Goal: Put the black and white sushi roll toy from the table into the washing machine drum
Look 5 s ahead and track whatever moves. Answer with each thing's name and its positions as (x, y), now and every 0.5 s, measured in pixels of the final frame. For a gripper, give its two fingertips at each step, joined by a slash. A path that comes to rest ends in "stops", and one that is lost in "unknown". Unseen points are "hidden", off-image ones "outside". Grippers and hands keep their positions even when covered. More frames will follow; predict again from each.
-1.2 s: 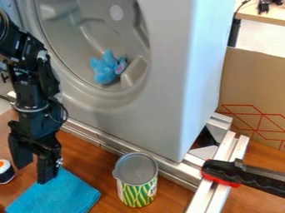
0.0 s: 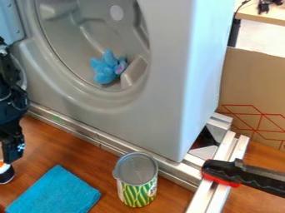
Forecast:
black and white sushi roll toy: (4, 172) (4, 172) (3, 171) (2, 171) (12, 153) (41, 111) (60, 87) (76, 68) (87, 58) (88, 63) (89, 71)
blue plush toy: (107, 68) (107, 68) (107, 68) (107, 68) (107, 68) (107, 68) (107, 67) (107, 67) (109, 66) (113, 65) (115, 65)
black robot gripper: (0, 150)/(11, 162) (0, 159)/(9, 171) (0, 166)/(7, 177) (0, 169)/(5, 178) (9, 154)/(15, 162) (32, 113)/(46, 120) (50, 91)/(65, 97) (67, 73)/(82, 77) (78, 64)/(94, 67) (77, 68)/(97, 71) (69, 76)/(93, 81)

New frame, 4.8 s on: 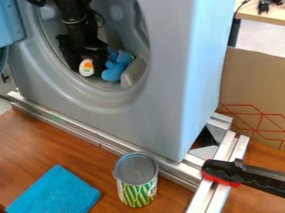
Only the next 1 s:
black and white sushi roll toy: (88, 67) (90, 76) (90, 76)
black robot gripper: (76, 71)/(99, 75) (54, 84)/(80, 91) (16, 105)/(43, 117)

